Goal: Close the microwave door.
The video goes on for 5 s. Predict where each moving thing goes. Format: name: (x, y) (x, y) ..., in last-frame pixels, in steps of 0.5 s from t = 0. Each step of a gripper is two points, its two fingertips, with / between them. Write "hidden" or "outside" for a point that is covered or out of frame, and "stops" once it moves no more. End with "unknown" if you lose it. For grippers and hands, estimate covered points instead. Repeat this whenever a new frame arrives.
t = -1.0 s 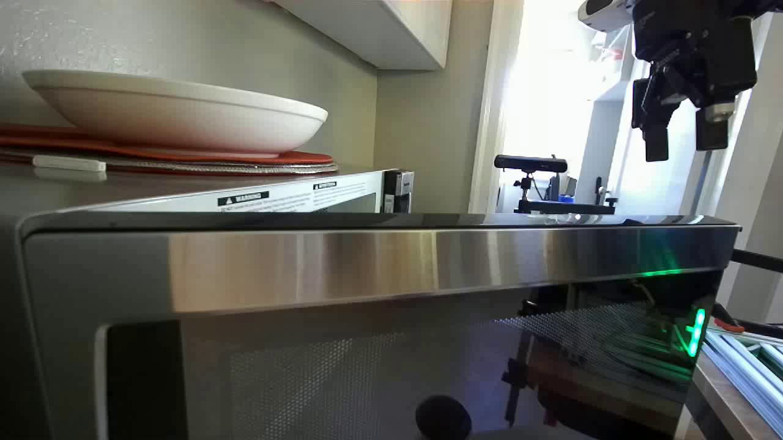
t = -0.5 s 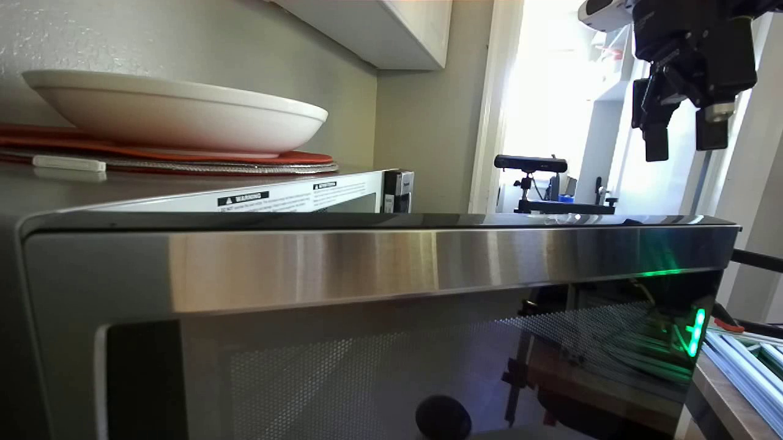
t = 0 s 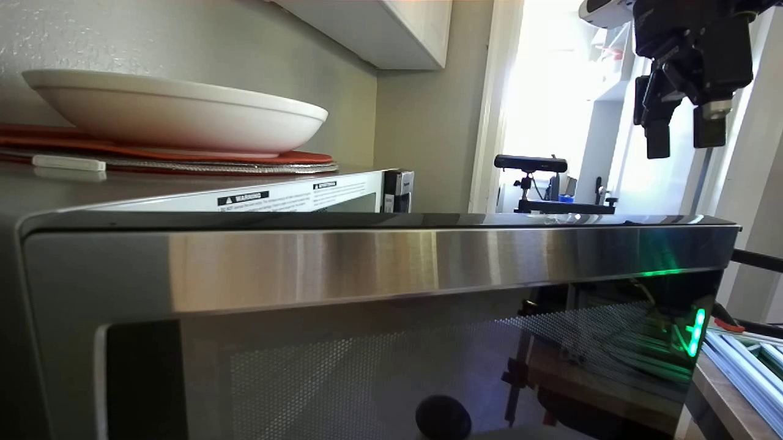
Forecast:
stainless steel and glass microwave door: (382, 345) (382, 345) (382, 345) (382, 345) (382, 345) (382, 345) (382, 345) (382, 345) (382, 345) (371, 343) (357, 341)
black robot gripper: (659, 158)/(710, 147) (695, 150)/(743, 134) (755, 147)/(782, 131) (781, 150)/(782, 135) (782, 175)/(782, 165) (782, 209)/(782, 210) (773, 215)/(782, 218) (763, 219)/(782, 224) (754, 231)/(782, 238) (732, 236)/(771, 243) (686, 236)/(722, 243)

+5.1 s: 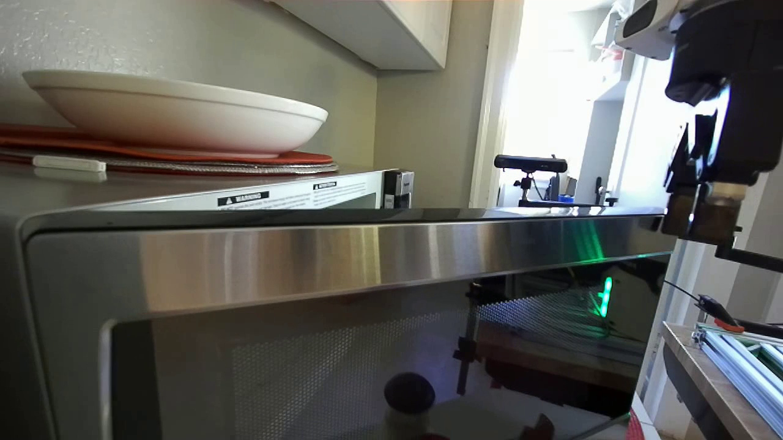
stainless steel and glass microwave door: (354, 341) (322, 336) (292, 332) (271, 329) (258, 326) (244, 323) (238, 322) stops
black robot gripper: (674, 236)/(708, 243) (623, 242)/(647, 257) (571, 233)/(585, 250) (534, 225)/(541, 239) (513, 224)/(515, 237) (491, 223)/(488, 234) (488, 224)/(484, 235) (489, 226)/(485, 238) (510, 218)/(510, 229) (537, 209)/(541, 216) (563, 199)/(571, 204)

